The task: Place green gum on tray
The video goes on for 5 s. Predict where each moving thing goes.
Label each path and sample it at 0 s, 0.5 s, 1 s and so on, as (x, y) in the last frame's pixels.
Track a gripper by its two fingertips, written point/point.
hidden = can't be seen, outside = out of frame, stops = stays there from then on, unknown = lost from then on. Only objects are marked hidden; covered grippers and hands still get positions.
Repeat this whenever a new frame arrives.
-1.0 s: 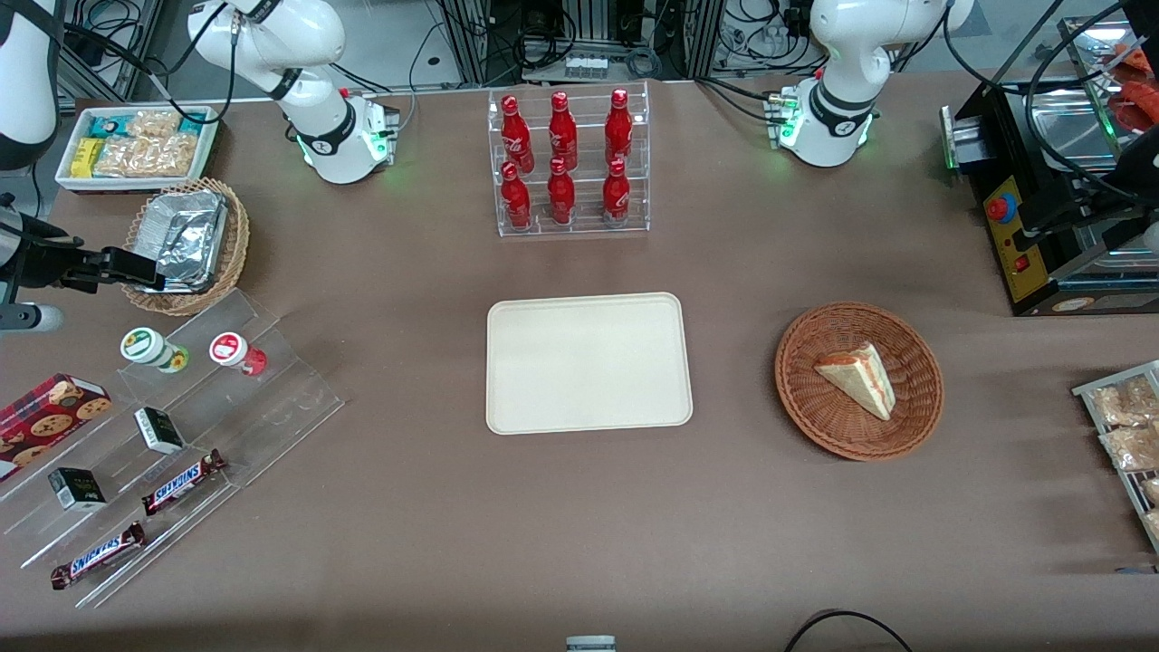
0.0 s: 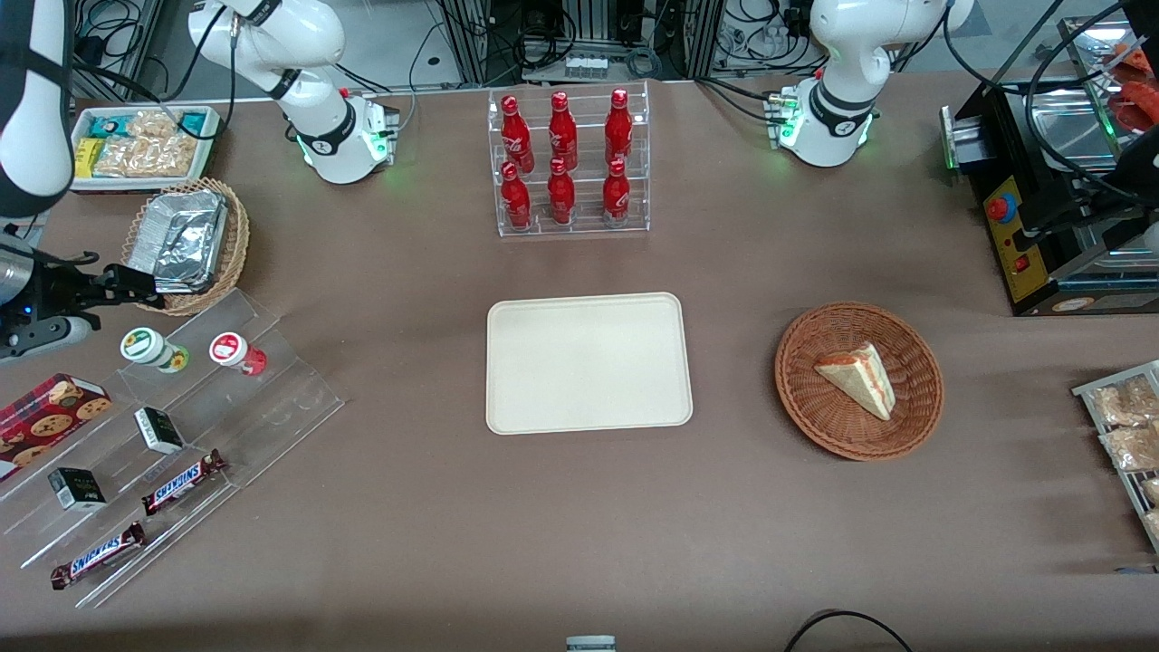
green gum bottle with white lid: (154, 350) (154, 350) (154, 350) (154, 350) (154, 350) (177, 346) hidden hidden hidden hidden hidden
gripper: (102, 323)/(160, 304) (100, 352)/(151, 317) (119, 359)/(167, 323) (135, 355)/(168, 330) (137, 356)/(166, 333) (157, 351)/(188, 328) (236, 343)/(268, 324) (351, 339)/(384, 326) (471, 353)/(504, 348) (551, 359)/(581, 359) (566, 362)/(596, 363)

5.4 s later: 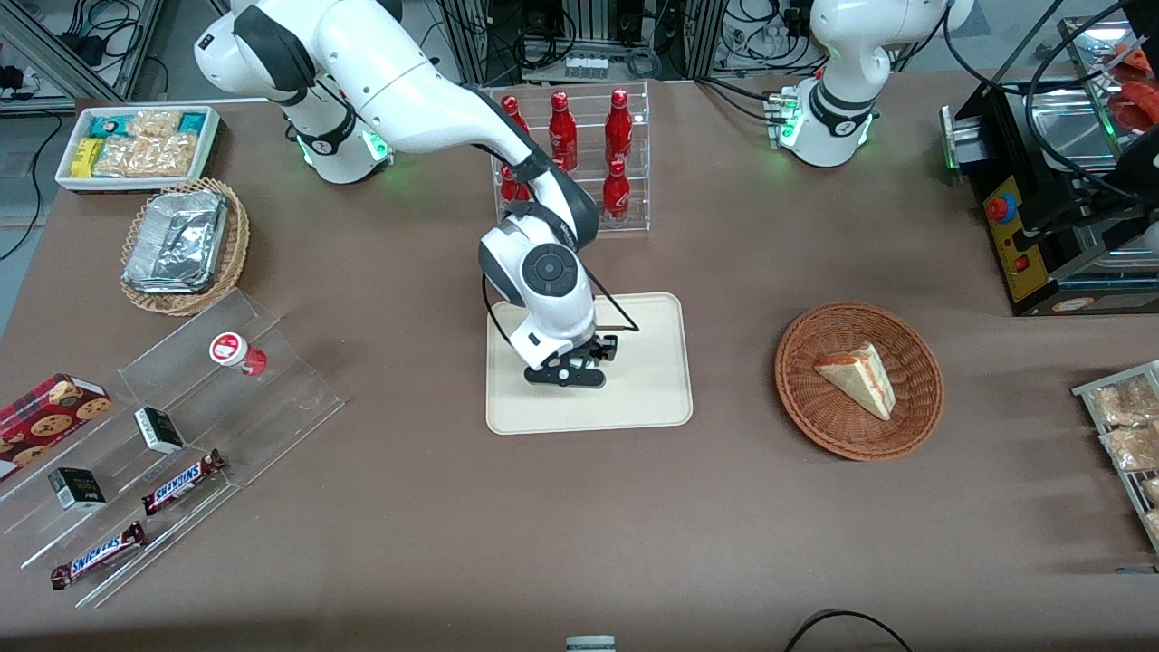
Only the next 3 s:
gripper: (568, 360)/(597, 361) (560, 359)/(601, 361) (558, 360)/(605, 360) (522, 345)/(574, 339) (418, 362)/(473, 348) (288, 372)/(344, 365) (190, 346)/(245, 348)

